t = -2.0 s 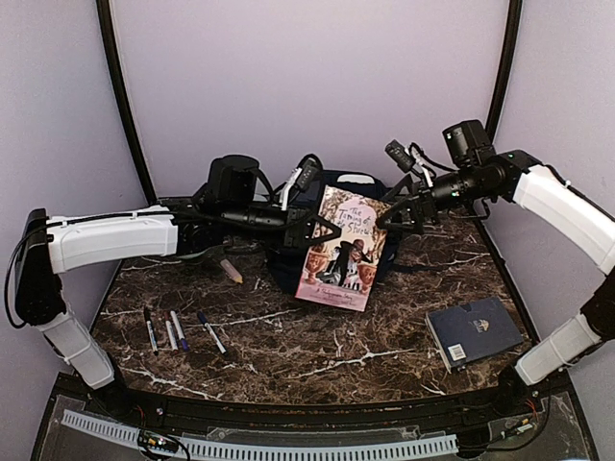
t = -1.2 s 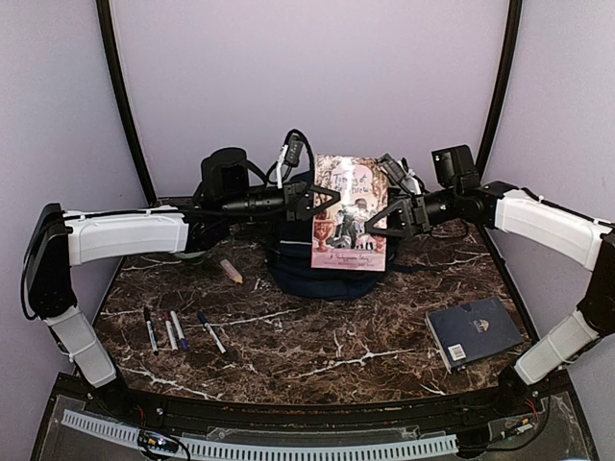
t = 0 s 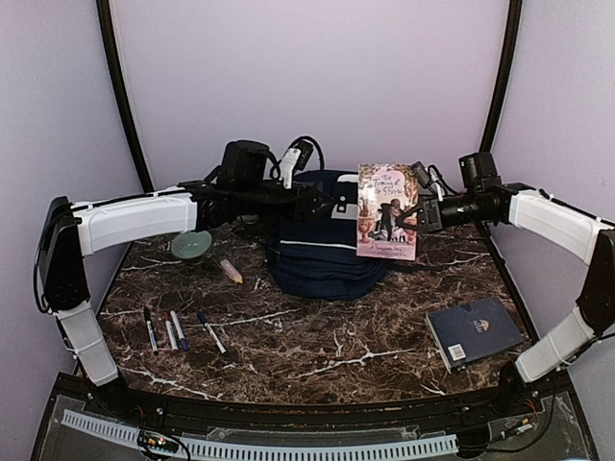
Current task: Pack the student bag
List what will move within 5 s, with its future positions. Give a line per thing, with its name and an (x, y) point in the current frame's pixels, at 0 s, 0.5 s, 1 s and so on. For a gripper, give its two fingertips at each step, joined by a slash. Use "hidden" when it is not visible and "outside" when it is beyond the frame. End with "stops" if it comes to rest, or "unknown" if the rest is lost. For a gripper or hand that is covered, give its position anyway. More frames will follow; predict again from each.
pink illustrated book: (387, 211) (409, 225) (414, 229) (414, 230) (414, 230) (415, 231) (416, 231) (416, 231) (418, 221) (423, 195) (418, 226)
robot's left gripper: (319, 200)/(334, 205) (320, 253)/(323, 256) (302, 274)/(309, 287) (326, 276)/(333, 293) (352, 285)/(356, 294) (348, 278)/(354, 291) (340, 276)/(345, 287) (337, 274)/(342, 287) (341, 271)/(342, 274) (343, 226)/(345, 229) (344, 199)/(346, 202)
robot's right gripper: (397, 222)/(398, 222) (424, 237)/(425, 237) (423, 240)/(424, 240) (423, 240)/(424, 240) (423, 241)/(424, 240) (424, 241)/(425, 240) (425, 241)/(426, 241) (425, 241)/(426, 241) (427, 237)/(428, 237) (432, 207)/(433, 207) (430, 235)/(430, 235)

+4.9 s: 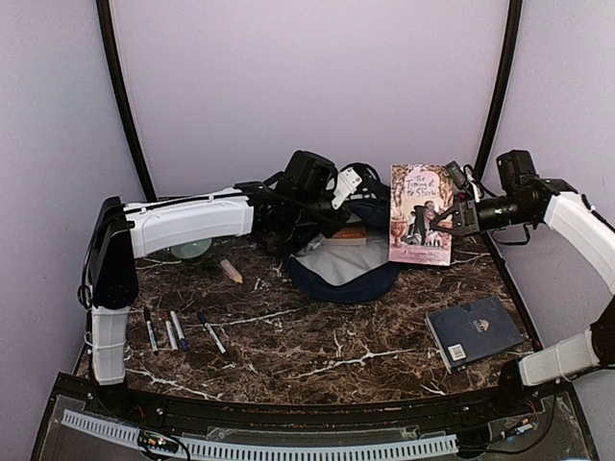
pink illustrated book: (421, 214) (395, 260) (368, 273) (351, 262) (344, 249) (348, 247) (354, 252) (354, 256) (352, 256) (350, 255) (347, 251)
navy backpack: (339, 233) (340, 230) (342, 231) (342, 233) (342, 236) (344, 238) (348, 241) (349, 245) stops
robot's left gripper: (343, 206)/(346, 209) (350, 187)/(353, 189) (353, 190)/(356, 192) (353, 201)/(355, 203) (350, 203)/(353, 205) (346, 203)/(349, 205) (349, 201)/(352, 203) (347, 204)/(350, 206) stops
robot's right gripper: (432, 225)/(432, 225) (407, 270)/(407, 271) (376, 274)/(377, 274) (361, 266)/(361, 267) (355, 255)/(355, 256) (358, 253)/(367, 259) (370, 276)/(382, 276) (375, 293)/(383, 288) (369, 287)/(377, 276) (374, 285)/(382, 269) (362, 293)/(368, 275)

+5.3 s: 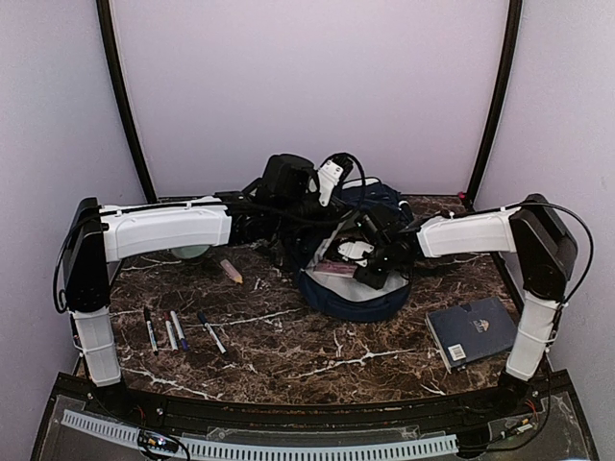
pink illustrated book: (345, 249) (344, 243) (342, 237) (339, 233) (338, 232) hidden hidden hidden hidden hidden hidden
dark blue notebook: (474, 332) (474, 332) (474, 332) (474, 332) (474, 332) (474, 332) (474, 332) (474, 332) (474, 331) (451, 323) (423, 313)
robot's left gripper: (345, 207)/(347, 209) (345, 205)/(348, 207) (344, 204)/(347, 206) (341, 201)/(343, 203) (340, 203)/(343, 205) (338, 214)/(341, 216) (345, 239)/(347, 241) (347, 261)/(349, 263) (340, 263)/(353, 274) (329, 246)/(345, 260) (339, 266)/(349, 274)
robot's right gripper: (360, 279)/(368, 261) (362, 269)/(370, 251) (358, 265)/(365, 248) (358, 249)/(367, 235) (355, 257)/(365, 242) (373, 294)/(378, 277) (443, 306)/(450, 285) (504, 327)/(517, 304) (519, 346)/(527, 320) (501, 325)/(507, 301) (462, 299)/(465, 274)

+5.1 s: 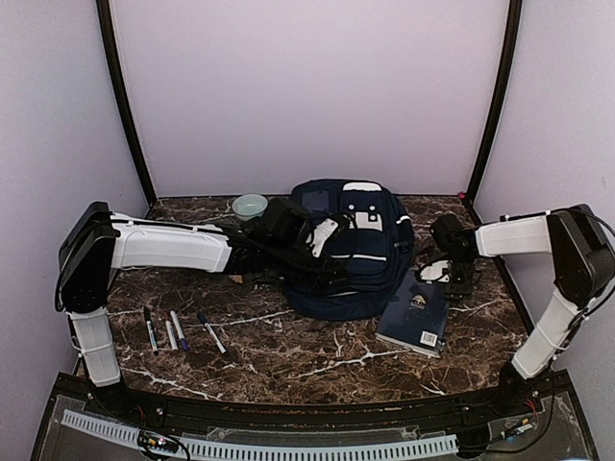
navy backpack: (347, 249) (317, 240) stops
dark blue notebook: (416, 311) (358, 320) (347, 322) (347, 322) (347, 322) (371, 322) (393, 321) (379, 313) (371, 318) stops
robot's left gripper: (341, 273)/(351, 280) (330, 310)/(339, 317) (311, 313)/(328, 320) (304, 306)/(323, 308) (314, 318)/(331, 317) (340, 329)/(353, 328) (372, 328)/(385, 331) (340, 311)/(357, 313) (319, 312)/(338, 309) (324, 314)/(340, 307) (336, 296)/(347, 289)
robot's right gripper: (455, 297)/(457, 272) (407, 305)/(406, 278) (406, 316)/(410, 285) (391, 313)/(402, 294) (382, 328)/(394, 317) (393, 314)/(406, 309) (394, 306)/(407, 303) (376, 294)/(389, 291) (370, 295)/(381, 294) stops

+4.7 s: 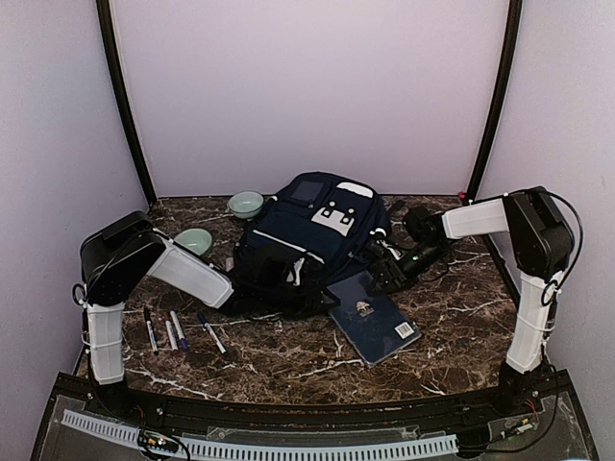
dark blue notebook: (372, 317) (371, 313) (363, 303) (354, 285) (359, 259) (360, 245) (357, 249) (356, 246) (357, 245) (360, 246) (374, 239)
robot's left gripper: (327, 310)/(341, 303) (337, 296)/(345, 290) (340, 277)/(346, 275) (330, 259)/(335, 259) (336, 222)/(338, 223) (332, 213)/(334, 213) (327, 212)/(330, 210) (338, 246)/(341, 244) (342, 250)/(343, 247) (342, 244)/(343, 240) (335, 244)/(337, 237)
robot's right gripper: (369, 295)/(380, 295) (369, 296)/(381, 296) (385, 282)/(395, 279) (396, 264)/(395, 254) (387, 255)/(383, 248) (383, 246)/(381, 245) (379, 248)/(378, 247) (374, 241)/(374, 242) (377, 240)/(374, 243) (377, 248)/(374, 252) (381, 247)/(380, 249)

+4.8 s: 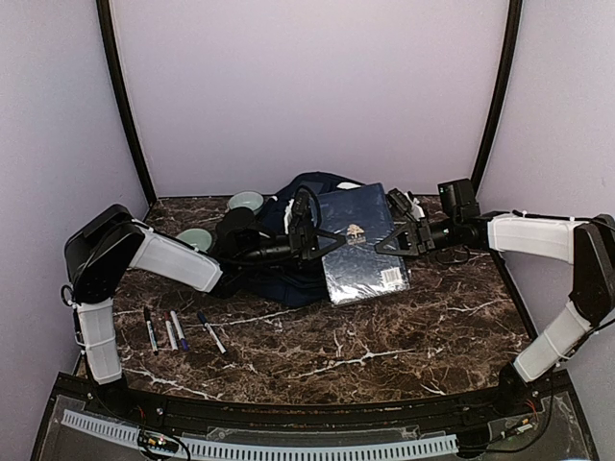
navy backpack: (314, 239) (314, 239) (314, 239) (317, 241) (327, 249) (335, 255) (335, 255) (335, 255) (339, 252) stops
dark blue notebook: (360, 245) (390, 232) (410, 227) (410, 228) (412, 229) (416, 227) (424, 222) (431, 218) (437, 207) (442, 195) (442, 209)
robot's left gripper: (342, 243)/(343, 240) (313, 239)/(320, 233) (267, 251)/(281, 257) (278, 279)/(288, 289) (345, 308)/(352, 316) (357, 299)/(364, 308) (355, 292)/(364, 306) (358, 305)/(362, 314) (357, 305)/(359, 308) (371, 279)/(371, 280) (367, 274)/(368, 275)
robot's right gripper: (377, 250)/(375, 252) (404, 238)/(405, 241) (421, 235)/(424, 236) (422, 236)/(424, 237) (421, 237)/(423, 238) (427, 234)/(430, 236) (442, 226)/(444, 228) (442, 224)/(444, 226) (443, 223)/(445, 226) (452, 204)/(455, 205) (455, 213)/(458, 214)

